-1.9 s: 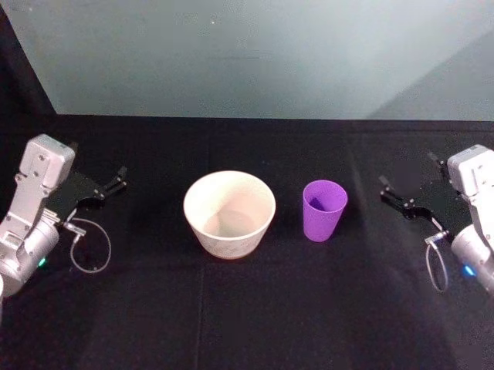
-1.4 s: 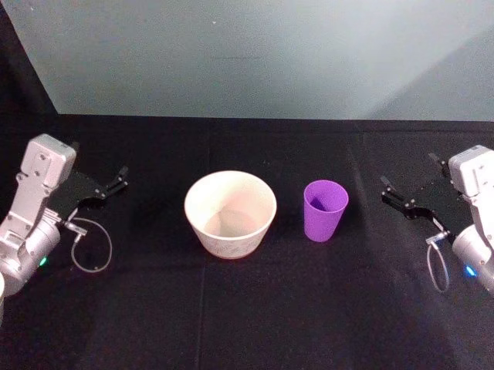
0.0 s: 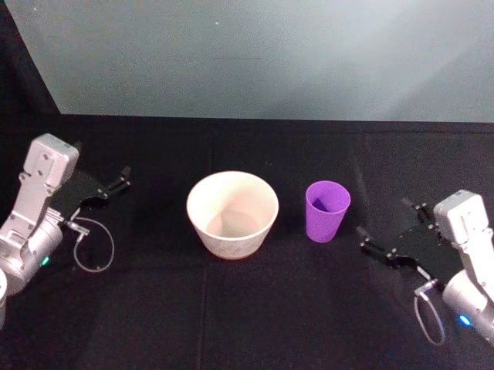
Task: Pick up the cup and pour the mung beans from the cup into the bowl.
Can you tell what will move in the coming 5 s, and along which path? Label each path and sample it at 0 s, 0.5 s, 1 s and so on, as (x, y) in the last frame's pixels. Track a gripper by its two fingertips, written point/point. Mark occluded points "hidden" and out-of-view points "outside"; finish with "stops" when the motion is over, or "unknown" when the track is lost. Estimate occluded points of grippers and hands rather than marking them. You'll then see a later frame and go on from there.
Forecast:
purple plastic cup: (323, 210) (319, 208) (316, 207) (316, 207) (316, 207) (315, 207) (314, 204) (324, 178) (327, 167) stops
robot's right gripper: (356, 229)/(397, 201) (323, 229)/(362, 202) (304, 219)/(342, 193) (296, 218)/(333, 192) (289, 213)/(325, 189) (292, 208)/(322, 188) (294, 204)/(320, 186) (304, 177)/(332, 159) (306, 166)/(334, 147) stops

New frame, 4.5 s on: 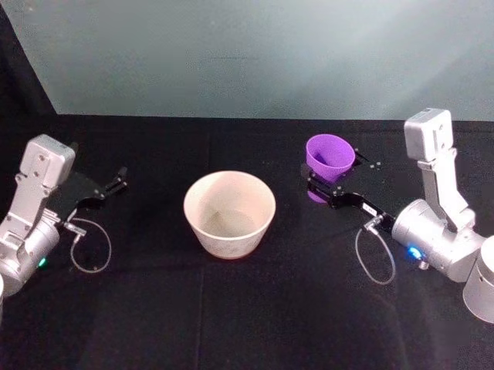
purple plastic cup: (327, 167) (327, 167) (327, 167) (328, 167) (330, 168) (330, 168) (330, 168) (330, 168) (330, 168) (330, 168) (315, 161)
robot's right gripper: (305, 167)/(334, 149) (305, 168)/(333, 149) (305, 168)/(333, 149) (305, 168)/(333, 149) (305, 168)/(333, 149) (305, 168)/(333, 149) (305, 168)/(333, 149) (305, 168)/(333, 149) (305, 168)/(333, 149) (305, 168)/(333, 149) (295, 166)/(324, 142)

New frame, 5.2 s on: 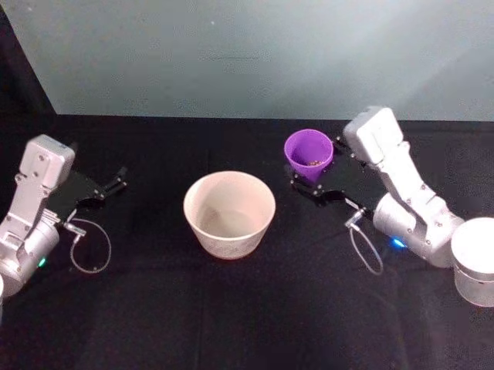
purple plastic cup: (309, 158) (289, 153) (278, 156) (266, 159) (264, 163) (264, 167) (263, 170) stops
mung beans: (313, 167) (299, 163) hidden hidden hidden hidden (263, 180) (260, 184) (259, 186) (255, 187) (249, 193)
robot's right gripper: (289, 167)/(316, 140) (274, 167)/(296, 134) (260, 169)/(276, 133) (256, 176)/(265, 140) (254, 183)/(257, 147) (252, 183)/(250, 148) (253, 187)/(248, 153) (252, 190)/(244, 157) stops

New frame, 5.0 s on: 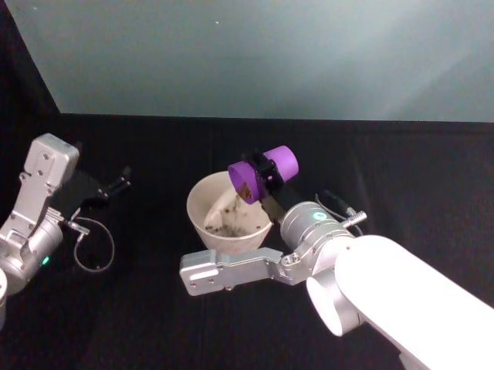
purple plastic cup: (262, 173) (261, 172) (261, 172) (258, 172) (257, 173) (256, 174) (254, 174) (252, 173) (250, 173) (249, 172) (260, 160)
mung beans: (249, 193) (244, 201) (238, 208) (232, 215) (230, 218) (229, 219) stops
robot's right gripper: (252, 188)/(241, 158) (251, 189)/(240, 158) (252, 188)/(240, 158) (253, 188)/(240, 158) (253, 188)/(239, 159) (252, 189)/(237, 161) (252, 189)/(234, 162) (252, 186)/(231, 162) (252, 186)/(228, 165) (251, 187)/(227, 165) (255, 175)/(236, 148)

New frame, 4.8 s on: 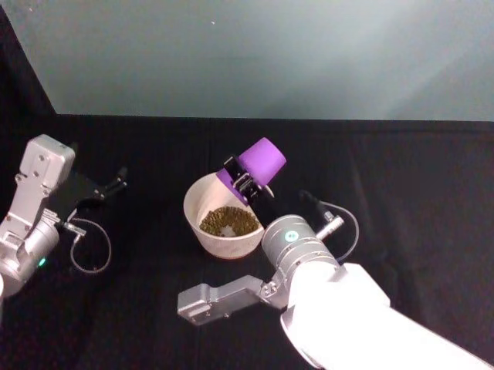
purple plastic cup: (251, 170) (272, 144) (289, 124) (306, 108) (316, 103) (316, 105) (318, 122) (320, 161) (319, 175) (316, 189) (314, 195)
robot's right gripper: (252, 183)/(229, 161) (265, 158)/(257, 126) (275, 142)/(284, 105) (285, 120)/(312, 87) (292, 117)/(323, 89) (292, 116)/(323, 88) (297, 130)/(328, 105) (300, 165)/(328, 147) (297, 178)/(325, 163) (297, 185)/(324, 170) (291, 190)/(328, 169)

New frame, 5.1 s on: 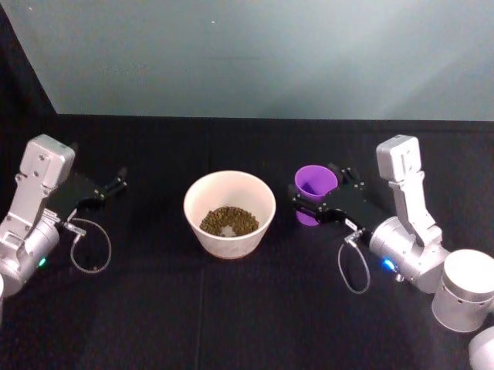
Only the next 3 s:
robot's right gripper: (291, 188)/(329, 166) (297, 165)/(337, 143) (353, 137)/(402, 127) (371, 160)/(418, 152) (365, 170)/(410, 160) stops

